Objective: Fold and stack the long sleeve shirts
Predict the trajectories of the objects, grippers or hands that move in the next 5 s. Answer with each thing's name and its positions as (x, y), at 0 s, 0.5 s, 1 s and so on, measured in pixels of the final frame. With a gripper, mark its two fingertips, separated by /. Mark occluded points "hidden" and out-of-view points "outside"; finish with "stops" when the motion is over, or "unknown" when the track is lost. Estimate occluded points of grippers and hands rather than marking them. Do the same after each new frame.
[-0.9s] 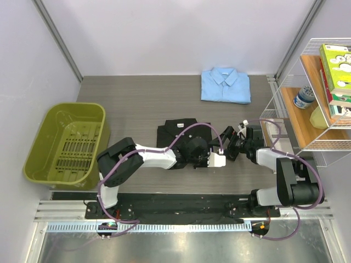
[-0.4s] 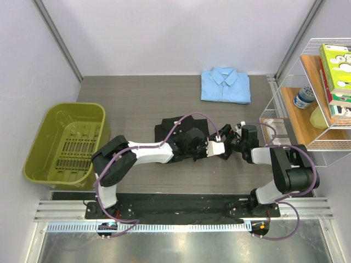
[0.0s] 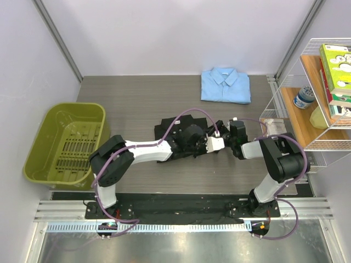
black button-up shirt: (183, 137) (180, 135) (184, 117) (188, 98) (194, 82) (202, 74) (203, 73) (213, 76) (218, 84) stops
robot's left gripper: (207, 148)/(207, 148) (206, 143)/(206, 143) (189, 127)/(197, 143) (150, 127)/(163, 141) (145, 133)/(158, 146) (145, 133)/(158, 146) (145, 136)/(157, 150) (143, 138)/(156, 151) (139, 138)/(152, 151) (140, 130)/(155, 140) (139, 123)/(154, 128)
robot's right gripper: (199, 133)/(204, 144) (196, 123)/(200, 130) (194, 114)/(194, 115) (194, 84)/(195, 84) (201, 59)/(201, 59) (205, 58)/(205, 58) (207, 55)/(207, 55) (227, 60)/(227, 60) (236, 77)/(239, 77) (234, 72)/(247, 70) (242, 70)/(245, 70)

